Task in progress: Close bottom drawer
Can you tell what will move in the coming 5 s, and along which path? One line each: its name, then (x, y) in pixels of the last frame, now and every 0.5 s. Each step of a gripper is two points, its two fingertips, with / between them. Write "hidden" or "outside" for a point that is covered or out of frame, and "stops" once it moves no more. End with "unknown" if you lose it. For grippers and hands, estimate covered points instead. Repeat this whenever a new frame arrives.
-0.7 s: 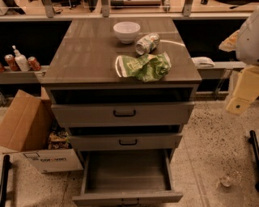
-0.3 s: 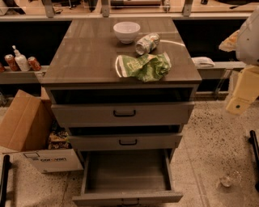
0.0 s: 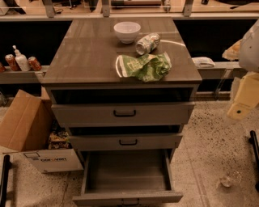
robot gripper with yellow fingers: (223, 56)/(230, 120) (207, 96)/(212, 150) (201, 111)/(204, 162) (198, 116)/(200, 166) (190, 127)/(192, 174) (181, 137)/(184, 180) (173, 147)/(175, 186) (167, 157)/(169, 192) (168, 165)/(168, 198) (168, 173)/(168, 201) (161, 186)/(161, 200)

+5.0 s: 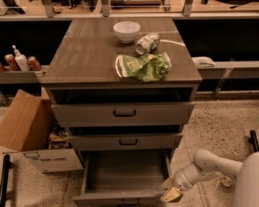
gray drawer with black handle: (127, 179) (127, 179) (127, 177) (127, 175) (127, 173) (127, 170) (127, 168) (127, 165) (126, 163) (126, 160) (126, 158)
robot gripper with yellow fingers: (161, 186)/(161, 200) (163, 191)/(161, 201) (164, 193)/(162, 202) (163, 193)/(161, 201) (159, 190)/(157, 198) (157, 188)/(154, 194) (153, 183)/(151, 189) (149, 175)/(146, 180) (145, 168)/(142, 173) (142, 163)/(140, 167) (143, 159)/(141, 163)

